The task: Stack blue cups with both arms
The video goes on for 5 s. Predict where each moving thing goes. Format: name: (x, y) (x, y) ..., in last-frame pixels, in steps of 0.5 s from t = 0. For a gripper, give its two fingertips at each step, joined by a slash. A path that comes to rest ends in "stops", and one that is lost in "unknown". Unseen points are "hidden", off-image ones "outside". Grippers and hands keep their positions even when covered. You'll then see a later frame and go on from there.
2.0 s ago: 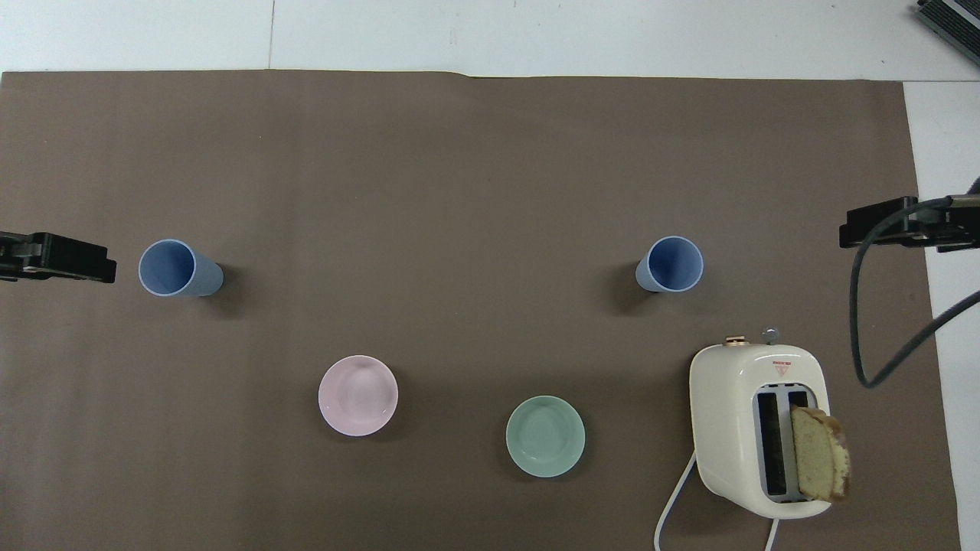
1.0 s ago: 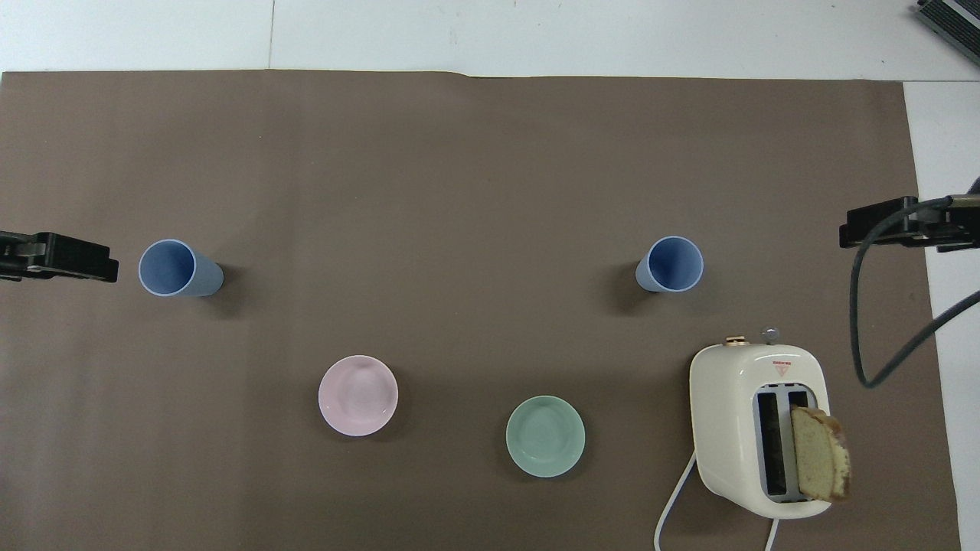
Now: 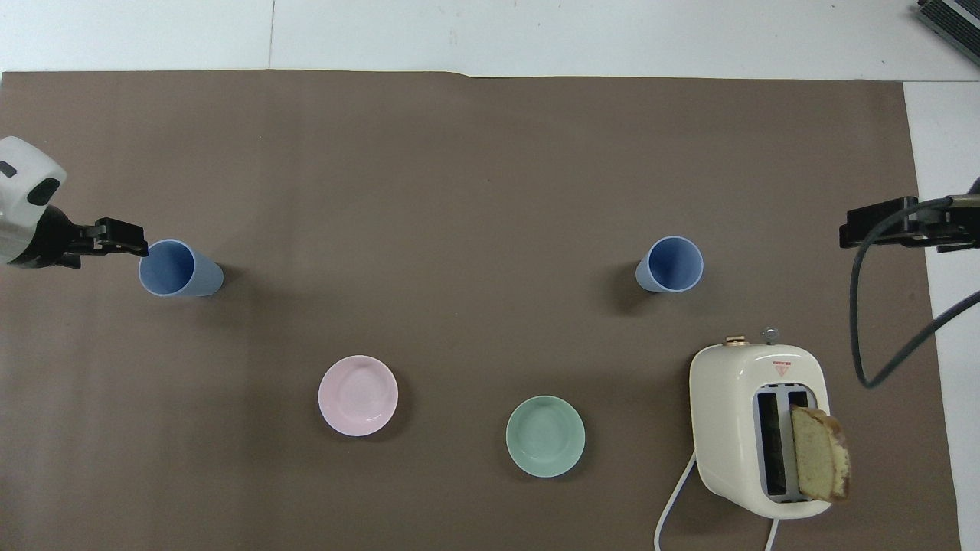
blue cup: (179, 269) (179, 269) (177, 263) (176, 241) (279, 207) (424, 230) (461, 246) (472, 257) stops
robot's left gripper: (128, 246)/(62, 258) (159, 271)/(99, 282) (158, 276)/(130, 281) (131, 247)/(128, 248) (231, 215)/(228, 216) (390, 237)/(388, 238) (431, 252)/(429, 253) (444, 261)/(441, 262) (444, 247)/(413, 257) (375, 214)/(314, 232) (263, 219)/(194, 230)
robot's right gripper: (939, 240)/(847, 237) (939, 240)/(847, 237) (939, 240)/(847, 237) (939, 240)/(847, 237) (939, 240)/(847, 237) (939, 240)/(847, 237) (939, 240)/(847, 237) (939, 240)/(847, 237) (937, 241)/(846, 237) (884, 252)/(802, 250) (795, 262)/(727, 262)

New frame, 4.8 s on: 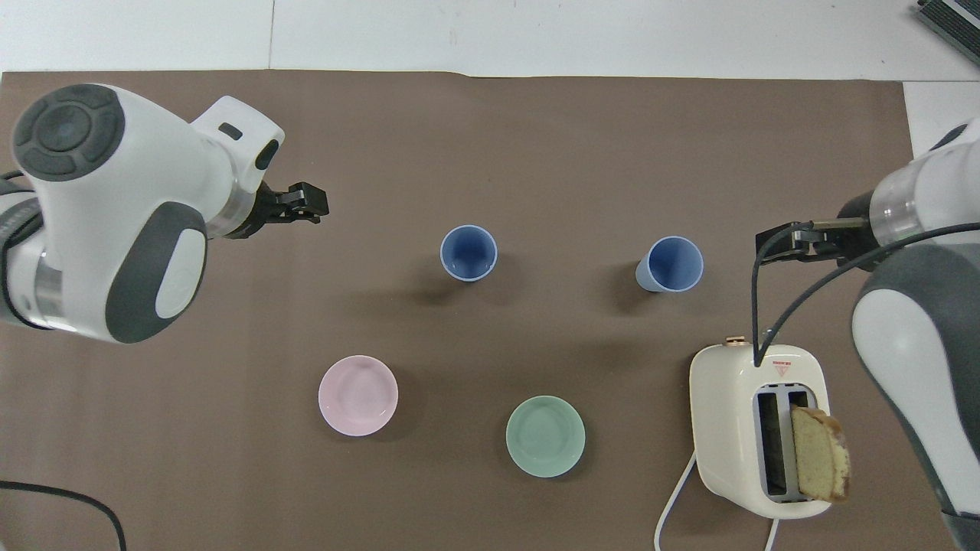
blue cup: (669, 265) (669, 265) (669, 265) (669, 265) (669, 265) (667, 263) (667, 251) (627, 233) (557, 216) (503, 217) (478, 231)
robot's left gripper: (317, 212)/(252, 228) (222, 230)/(152, 236) (159, 246)/(84, 244) (109, 263)/(19, 256) (104, 268)/(12, 261) (107, 265)/(17, 259) (97, 264)/(5, 258) stops
robot's right gripper: (837, 257)/(763, 256) (767, 253)/(703, 254) (742, 241)/(682, 242) (722, 247)/(665, 250) (719, 255)/(665, 257) (693, 258)/(681, 259) (694, 252)/(691, 252) (668, 227)/(664, 227) (587, 217)/(584, 217) (531, 215)/(528, 215) (504, 233)/(501, 233)

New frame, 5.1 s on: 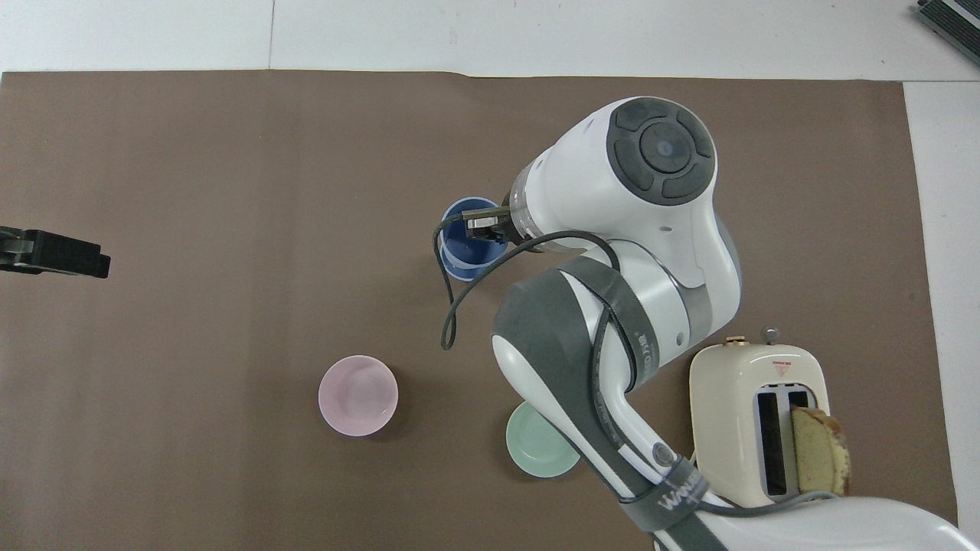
robot's right gripper: (505, 234)/(501, 235) (512, 235)/(509, 235) (510, 240)/(507, 241) (510, 245)/(506, 245) (507, 242)/(504, 242) (504, 240)/(501, 240) (510, 242)/(484, 243) (536, 235)/(477, 239) (605, 210)/(542, 209) (678, 191)/(610, 186) (807, 188)/(731, 190)

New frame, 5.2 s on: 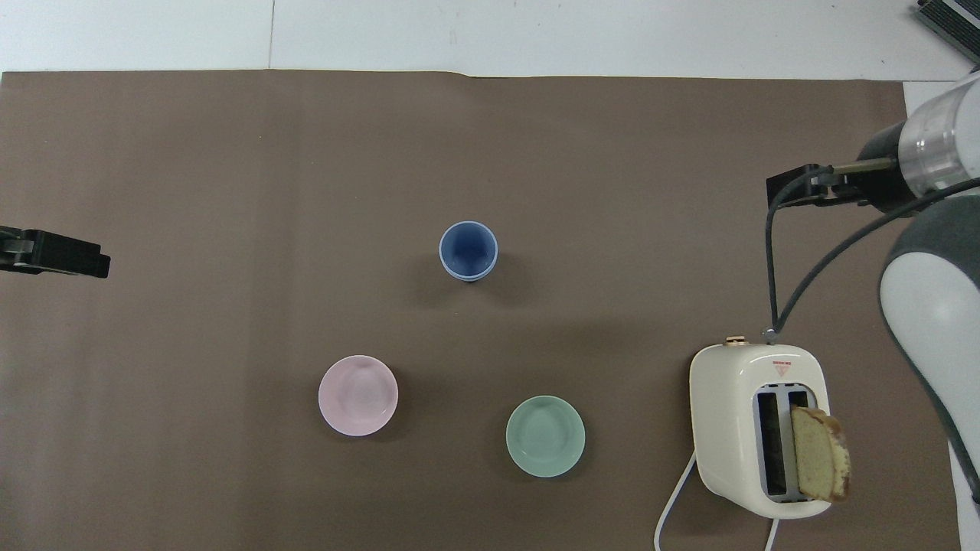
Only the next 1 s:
robot's right gripper: (858, 196)/(775, 200) (909, 207)/(820, 211) (897, 215)/(810, 218)

